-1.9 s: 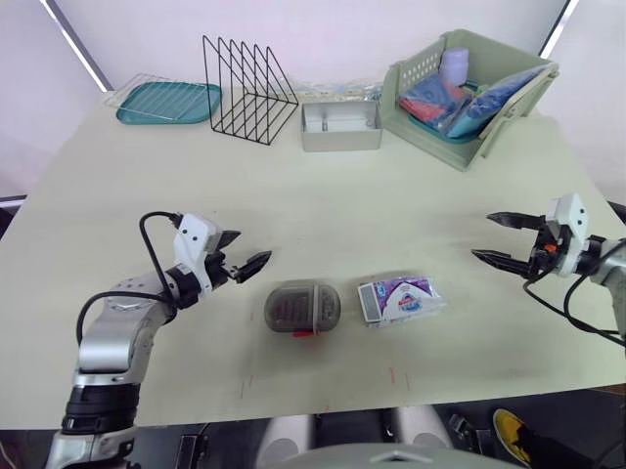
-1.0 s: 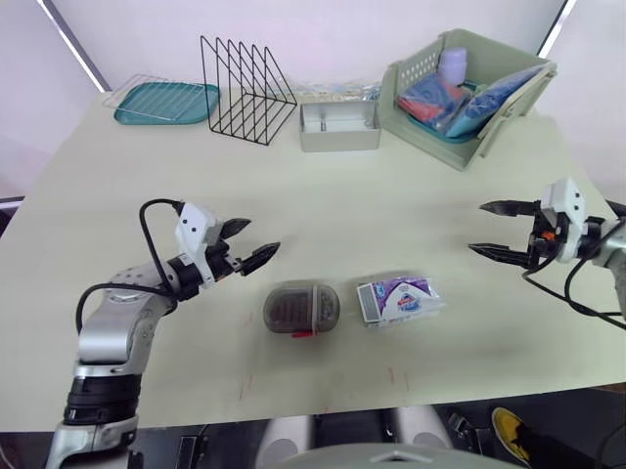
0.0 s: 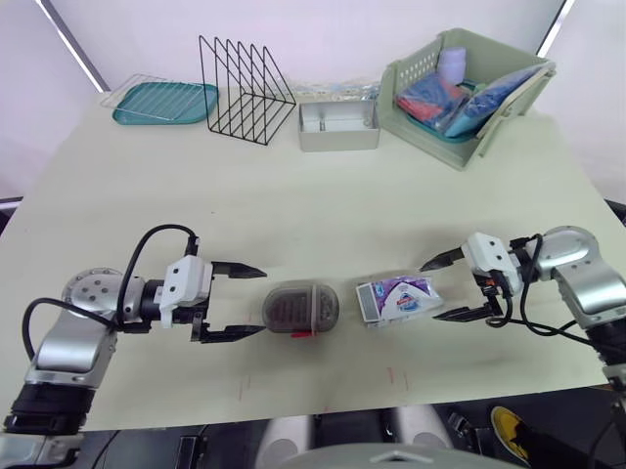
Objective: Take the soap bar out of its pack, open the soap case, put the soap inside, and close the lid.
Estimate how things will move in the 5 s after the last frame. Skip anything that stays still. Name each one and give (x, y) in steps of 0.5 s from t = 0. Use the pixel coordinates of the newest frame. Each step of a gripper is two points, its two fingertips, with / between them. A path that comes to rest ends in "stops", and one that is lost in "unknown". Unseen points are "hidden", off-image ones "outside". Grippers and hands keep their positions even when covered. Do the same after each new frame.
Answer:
purple and white soap pack: (399, 300) (396, 305) (400, 300) (418, 285) (438, 278) (475, 248) (497, 223) (499, 216) stops
green soap bar: hidden (377, 314) (379, 306) (390, 290) (403, 282) stops
left gripper: (267, 275)/(266, 327) (267, 275)/(267, 327) (267, 274)/(269, 325) (267, 271)/(269, 322) (269, 270)/(271, 321) (273, 271)/(275, 321) (278, 268)/(279, 319) (283, 263)/(284, 314) (283, 253)/(291, 303) (283, 268)/(283, 321) (287, 278)/(282, 332)
right gripper: (420, 271)/(432, 318) (425, 282)/(430, 303) (433, 280)/(435, 291) (452, 268)/(454, 279) (472, 261)/(475, 272) (512, 243)/(506, 252) (528, 230)/(519, 238) (515, 230)/(509, 236) (510, 230)/(504, 235) (528, 227)/(503, 250) (486, 262)/(480, 305)

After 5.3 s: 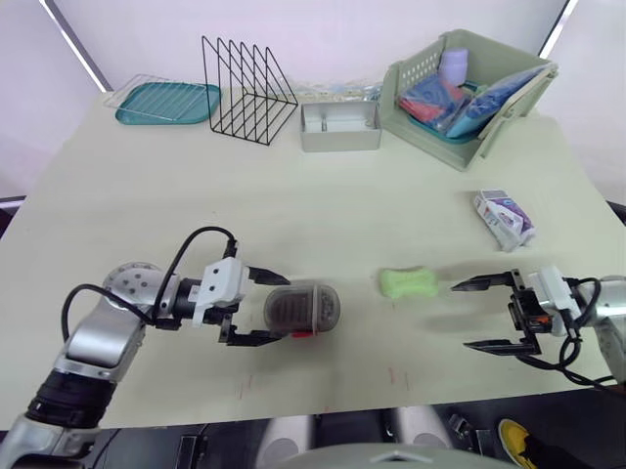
translucent gray soap case with red tab: (292, 309) (292, 309) (303, 298) (313, 287) (323, 276) (328, 271) (333, 266) (334, 264) (329, 265) (327, 267) (325, 269)
translucent soap case lid: (328, 308) (328, 308) (338, 296) (349, 284) (359, 272) (364, 266) (369, 261) (377, 257) (414, 246) (455, 230) (443, 228)
gray slotted soap tray: (301, 310) (301, 310) (311, 298) (321, 287) (332, 276) (336, 271) (341, 267) (341, 264) (336, 265) (333, 267) (331, 269)
left gripper: (291, 283)/(284, 336) (296, 287)/(292, 337) (303, 276)/(302, 324) (309, 264)/(312, 312) (316, 253)/(322, 299) (321, 248)/(327, 294) (326, 243)/(332, 290) (326, 241)/(332, 288) (321, 243)/(327, 291) (318, 246)/(325, 292) (316, 249)/(324, 294)
right gripper: (451, 289)/(463, 344) (450, 293)/(460, 346) (437, 277)/(443, 324) (425, 262)/(427, 302) (412, 246)/(411, 279) (395, 248)/(393, 269) (378, 249)/(376, 259) (372, 250)/(372, 254) (408, 240)/(410, 245) (447, 224)/(450, 227) (438, 221)/(441, 224)

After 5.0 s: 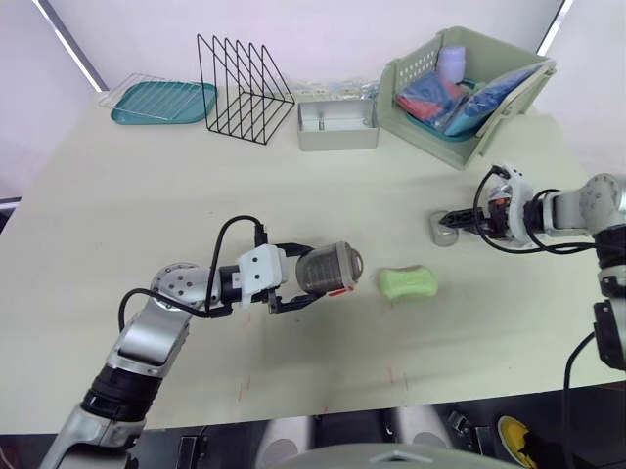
translucent gray soap case with red tab: (325, 269) (327, 268) (326, 271) (324, 278) (330, 279) (331, 276) (333, 275) (332, 273) (322, 277) (301, 278) (296, 277)
gray slotted soap tray: (331, 269) (333, 269) (332, 272) (330, 278) (335, 280) (337, 277) (340, 277) (342, 275) (345, 281) stops
left gripper: (316, 249)/(324, 294) (318, 248)/(325, 293) (319, 251)/(324, 295) (318, 257)/(322, 300) (324, 259)/(325, 301) (325, 255)/(325, 295) (328, 253)/(327, 293) (326, 251)/(323, 291) (317, 254)/(313, 294) (297, 256)/(294, 297) (292, 254)/(286, 298)
right gripper: (438, 221)/(441, 224) (451, 226)/(445, 250) (453, 245)/(447, 287) (447, 275)/(448, 330) (453, 286)/(454, 340) (447, 285)/(449, 338) (445, 284)/(447, 337) (442, 286)/(445, 338) (439, 284)/(442, 336) stops

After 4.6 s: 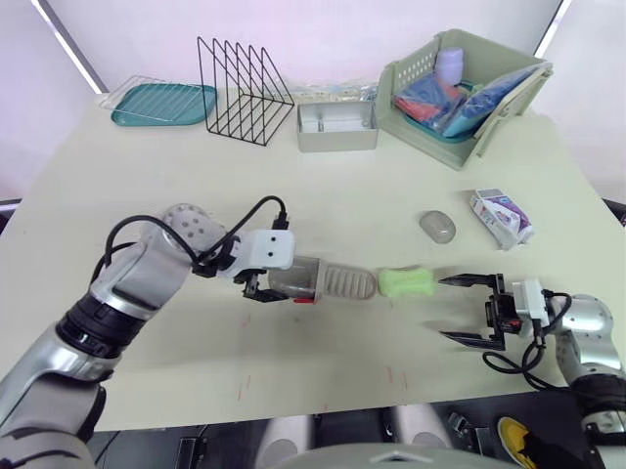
green soap bar: (407, 282) (407, 282) (407, 282) (410, 282) (411, 284) (405, 277) (377, 267) (354, 275) (353, 282) stops
left gripper: (292, 256)/(290, 297) (291, 254)/(286, 298) (280, 234)/(278, 282) (282, 272)/(294, 323) (270, 280)/(284, 330) (264, 285)/(277, 335) (264, 284)/(279, 334) (265, 280)/(281, 329) (267, 281)/(283, 329) (269, 265)/(279, 314) (278, 248)/(277, 295)
right gripper: (437, 281)/(439, 331) (441, 280)/(443, 331) (441, 260)/(443, 311) (410, 257)/(420, 306) (403, 266)/(409, 304) (393, 264)/(396, 294) (369, 255)/(368, 283) (350, 257)/(345, 291) (370, 257)/(367, 300) (407, 277)/(410, 328) (423, 289)/(428, 343)

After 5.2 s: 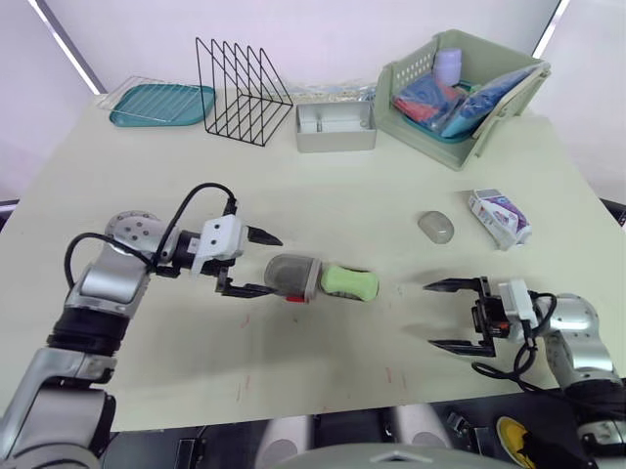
green soap bar: (350, 282) (350, 282) (350, 282) (350, 282) (350, 282) (351, 282) (356, 282) (362, 284) (367, 283) (365, 282) (361, 278)
translucent gray soap case with red tab: (293, 277) (293, 280) (292, 281) (292, 281) (293, 279) (292, 281) (292, 281) (294, 280) (302, 277) (311, 278) (321, 278)
gray slotted soap tray: (349, 283) (349, 283) (349, 283) (349, 283) (349, 283) (351, 283) (356, 283) (362, 285) (367, 284) (365, 283) (361, 280)
left gripper: (284, 244)/(278, 290) (289, 253)/(283, 299) (293, 259)/(287, 304) (295, 260)/(290, 304) (295, 258)/(291, 302) (292, 259)/(289, 303) (292, 259)/(289, 304) (294, 258)/(291, 303) (303, 255)/(301, 300) (311, 256)/(309, 300) (322, 256)/(320, 300)
right gripper: (423, 287)/(427, 341) (424, 288)/(428, 340) (426, 288)/(429, 340) (426, 288)/(430, 340) (389, 253)/(388, 303) (363, 250)/(359, 296) (360, 261)/(355, 302) (367, 267)/(363, 302) (371, 267)/(369, 301) (368, 265)/(365, 300) (364, 262)/(362, 296)

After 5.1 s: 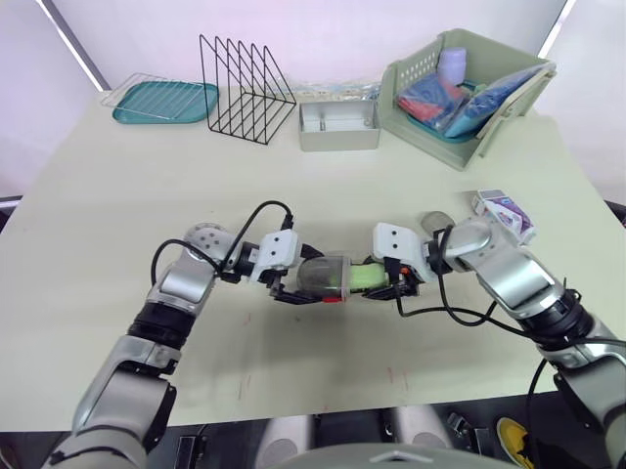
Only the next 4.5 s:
green soap bar: (360, 278) (360, 278) (344, 277) (341, 277) (342, 277) (345, 276) (349, 272) (351, 268) stops
translucent gray soap case with red tab: (324, 278) (336, 278) (336, 278) (336, 278) (337, 278) (340, 277) (343, 274) (346, 269) stops
gray slotted soap tray: (360, 279) (360, 279) (345, 278) (342, 278) (343, 278) (345, 277) (349, 274) (352, 270) stops
left gripper: (325, 256)/(323, 300) (336, 256)/(335, 300) (336, 255)/(335, 299) (337, 255)/(336, 299) (338, 255)/(337, 299) (340, 255)/(339, 299) (342, 251)/(342, 296) (345, 247)/(347, 293) stops
right gripper: (364, 261)/(361, 295) (365, 258)/(363, 305) (384, 260)/(383, 286) (377, 269)/(377, 279) (380, 272)/(380, 284) (395, 281)/(393, 298) (386, 286)/(382, 297) (360, 272)/(356, 277) (350, 270)/(346, 273) (346, 271)/(342, 275)

